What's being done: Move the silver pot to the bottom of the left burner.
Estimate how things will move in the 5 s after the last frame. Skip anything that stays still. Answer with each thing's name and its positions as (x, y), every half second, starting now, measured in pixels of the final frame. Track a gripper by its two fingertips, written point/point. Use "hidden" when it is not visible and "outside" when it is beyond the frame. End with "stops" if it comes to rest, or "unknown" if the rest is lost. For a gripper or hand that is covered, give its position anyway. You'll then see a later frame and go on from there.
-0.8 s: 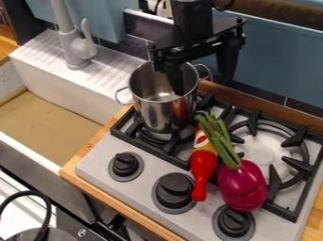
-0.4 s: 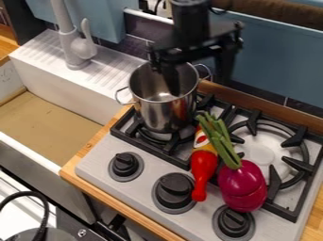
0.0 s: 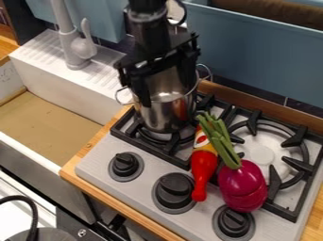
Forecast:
silver pot: (164, 96) (164, 96) (164, 96) (162, 100) (158, 107) (154, 113) (146, 119) (143, 111) (134, 110) (131, 116) (128, 119)
black robot gripper: (147, 106)/(189, 87) (149, 112)/(183, 91) (150, 118)/(177, 96) (146, 119)/(166, 100) (138, 117)/(152, 104) (129, 115)/(137, 108) (117, 126)/(124, 119) (114, 117)/(122, 110) (103, 116)/(111, 110) (96, 125)/(106, 117) (89, 131)/(105, 121)

